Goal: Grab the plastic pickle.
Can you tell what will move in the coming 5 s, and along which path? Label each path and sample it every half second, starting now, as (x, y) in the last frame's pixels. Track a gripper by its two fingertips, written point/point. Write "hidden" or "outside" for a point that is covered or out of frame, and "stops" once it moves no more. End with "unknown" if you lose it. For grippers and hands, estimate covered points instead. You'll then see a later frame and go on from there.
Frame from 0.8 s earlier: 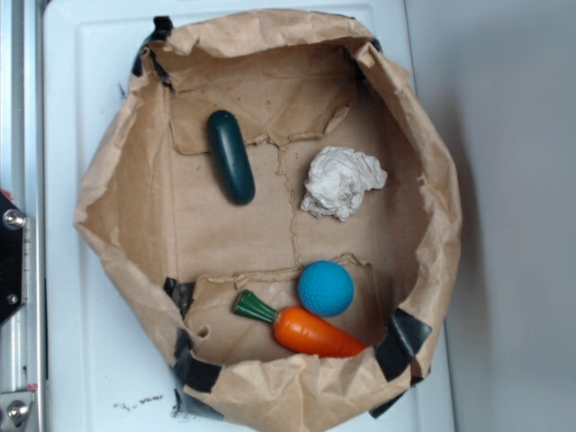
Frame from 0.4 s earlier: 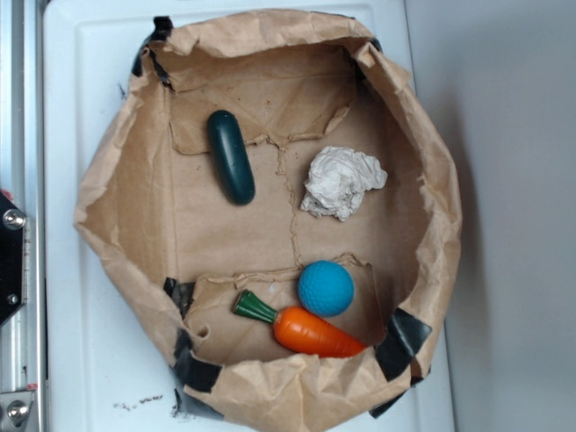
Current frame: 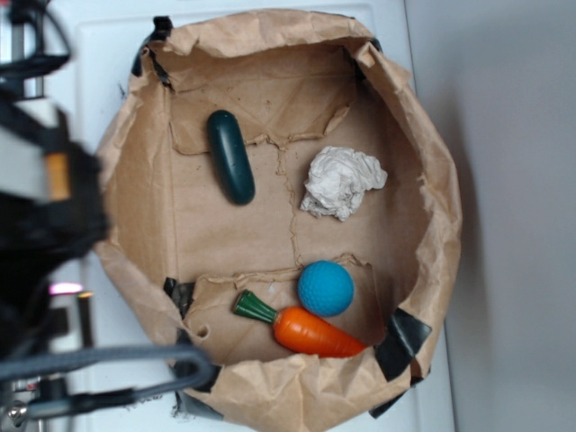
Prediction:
dark green plastic pickle: (231, 157) (231, 157) (231, 157) (231, 157) hidden hidden hidden hidden (197, 173) stops
black robot gripper: (49, 301)/(40, 193) (152, 260)/(160, 156) (182, 241)/(204, 140) (201, 197)/(237, 107) (211, 197)/(252, 113) (219, 213)/(261, 133) (220, 216)/(263, 137) (202, 223)/(247, 146) (203, 212)/(241, 143) (216, 199)/(247, 144) (221, 195)/(248, 146)

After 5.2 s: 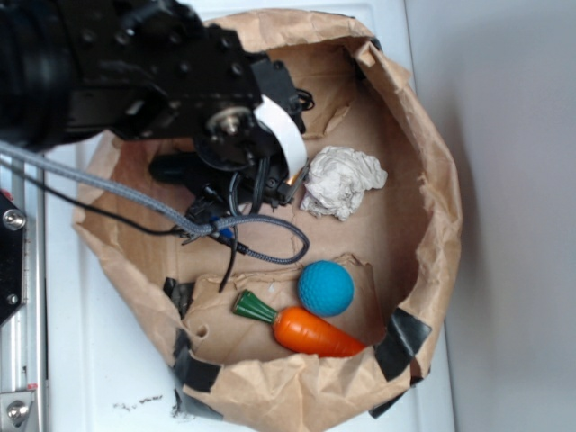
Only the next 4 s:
dark green plastic pickle: (197, 168) (197, 168) (198, 168) (198, 167) (199, 168) (198, 170) (196, 175) (200, 179) (212, 166)
black robot gripper: (218, 196)/(245, 144) (220, 204)/(237, 125) (226, 205)/(232, 121) (238, 207)/(234, 128) (244, 207)/(238, 134) (241, 199)/(238, 145) (239, 197)/(239, 161) (245, 206)/(250, 168) (257, 196)/(265, 155)

